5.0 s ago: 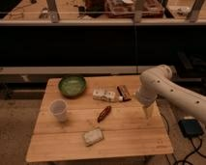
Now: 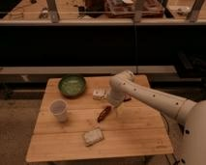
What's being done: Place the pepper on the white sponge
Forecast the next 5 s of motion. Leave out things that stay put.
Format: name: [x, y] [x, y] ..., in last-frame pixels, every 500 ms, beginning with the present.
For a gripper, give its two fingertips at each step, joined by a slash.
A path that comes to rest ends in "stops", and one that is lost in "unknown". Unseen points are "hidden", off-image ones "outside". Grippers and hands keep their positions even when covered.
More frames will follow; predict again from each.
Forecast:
dark red pepper: [104, 114] [104, 114] [104, 114] [104, 114] [104, 114] [103, 114] [98, 113] [97, 113] stops
robot's right gripper: [116, 115]/[102, 101] [115, 115]/[101, 101] [115, 115]/[101, 101] [115, 115]/[101, 101] [113, 113]/[102, 102] [112, 112]/[102, 102] [111, 111]/[102, 101] [108, 107]/[106, 105] [108, 107]/[106, 105] [109, 110]/[102, 105] [109, 113]/[98, 104]

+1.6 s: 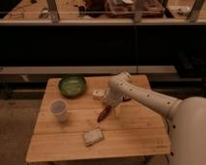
dark red pepper: [104, 114] [104, 114] [102, 114] [98, 113] [97, 113] [97, 113] [96, 113] [96, 113] [95, 113] [94, 113] [93, 113]
robot's right gripper: [114, 114]/[101, 101] [112, 112]/[102, 102] [112, 111]/[102, 102] [110, 110]/[102, 102] [108, 107]/[106, 105] [108, 107]/[106, 105] [109, 111]/[101, 104] [109, 113]/[98, 105] [107, 115]/[96, 107] [109, 115]/[94, 105] [108, 114]/[93, 104]

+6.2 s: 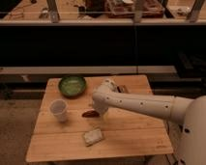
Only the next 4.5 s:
dark red pepper: [91, 114] [91, 114] [91, 114] [91, 114] [91, 117] [91, 122] [91, 124] [91, 126] [90, 127] [89, 129]
robot's right gripper: [103, 118]/[89, 105] [103, 117]/[90, 104] [99, 117]/[88, 106] [98, 115]/[90, 106] [99, 113]/[93, 107] [96, 118]/[93, 115] [95, 119]/[93, 116] [95, 120]/[92, 118] [95, 121]/[92, 119] [94, 122]/[91, 120]

